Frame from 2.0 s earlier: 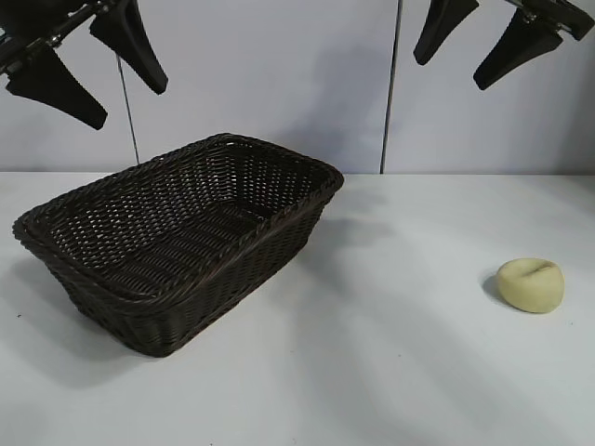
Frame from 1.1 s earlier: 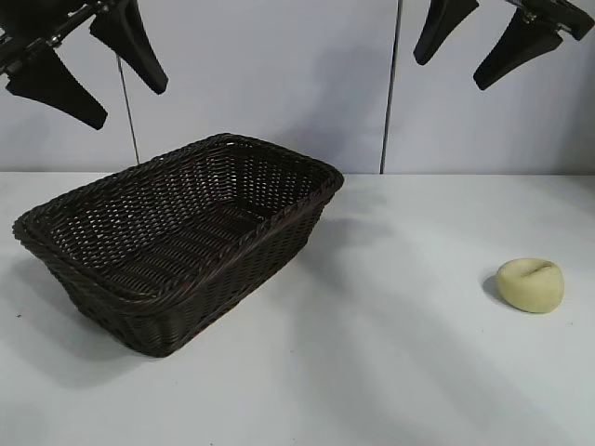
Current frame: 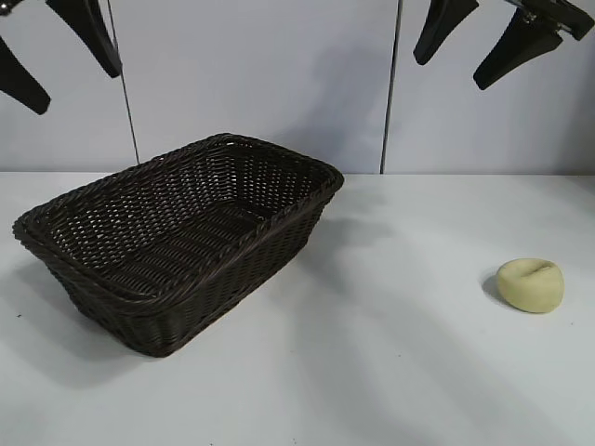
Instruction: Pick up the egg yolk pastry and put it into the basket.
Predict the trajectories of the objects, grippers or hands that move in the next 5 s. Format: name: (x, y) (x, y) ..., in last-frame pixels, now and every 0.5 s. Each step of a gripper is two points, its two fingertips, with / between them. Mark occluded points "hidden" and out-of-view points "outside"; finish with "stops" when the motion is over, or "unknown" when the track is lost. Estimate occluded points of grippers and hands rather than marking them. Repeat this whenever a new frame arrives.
dark wicker basket: (178, 240) (178, 240) (178, 240) (178, 240) (178, 240) (178, 240) (178, 240) (185, 242) (214, 226) (256, 225) (278, 247)
robot's left gripper: (63, 113)/(114, 90) (2, 188)/(64, 163) (1, 279)/(60, 242) (16, 265)/(68, 225) (24, 275)/(75, 236) (49, 322)/(95, 286) (60, 312)/(94, 285) (70, 308)/(79, 301) (95, 274)/(105, 267) (115, 245)/(126, 239) (150, 235)/(159, 232)

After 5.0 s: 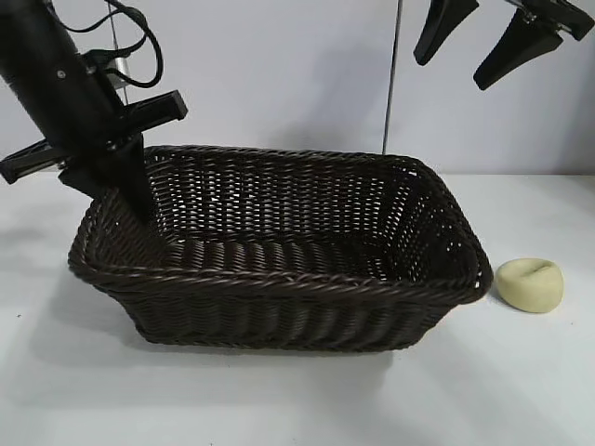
dark wicker basket: (278, 247) (242, 232) (265, 252) (274, 249) stops
robot's left gripper: (150, 235)/(159, 232) (129, 218)/(137, 216) (153, 246)/(161, 243) (163, 247)/(171, 243) (154, 241)/(190, 224) (119, 158)/(160, 142) (130, 118)/(175, 97) (152, 114)/(195, 90) (151, 128)/(194, 105) stops
robot's right gripper: (425, 76)/(465, 94) (425, 76)/(465, 94) (425, 76)/(465, 94) (425, 76)/(465, 94) (425, 76)/(465, 94) (425, 76)/(465, 94) (425, 77)/(465, 94) (425, 77)/(465, 94) (470, 102)/(513, 111) (540, 183)/(588, 191) (527, 263)/(574, 270)

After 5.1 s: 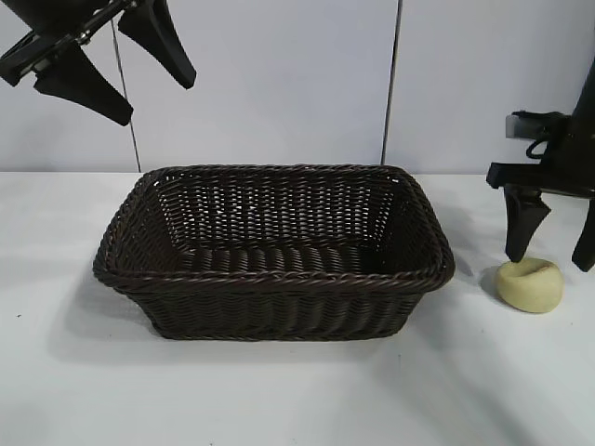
yellow egg yolk pastry: (530, 285) (531, 282) (534, 232) (538, 114) (469, 117) (347, 135) (289, 208) (290, 263) stops
robot's right gripper: (524, 273)/(571, 280) (527, 301)/(540, 304) (527, 234)/(533, 236) (534, 126)/(540, 128) (461, 128)/(467, 130) (335, 147)/(342, 148) (282, 221)/(289, 222) (268, 231)/(303, 235) (281, 170)/(320, 175) (381, 94)/(418, 103) (405, 90)/(443, 98)

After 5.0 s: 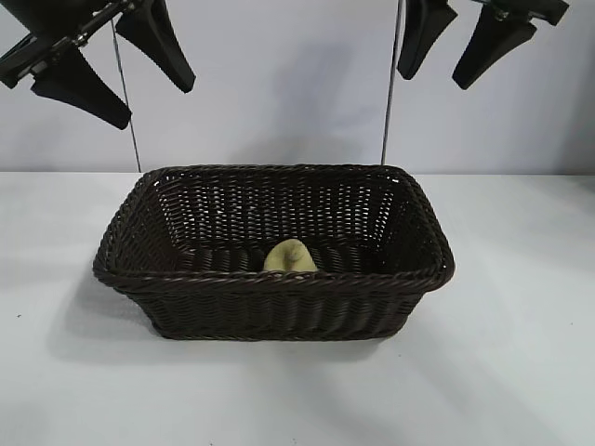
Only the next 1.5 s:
robot's right gripper: (408, 88)/(446, 96) (437, 111)/(477, 117) (434, 111)/(475, 118) (431, 123)/(471, 129)

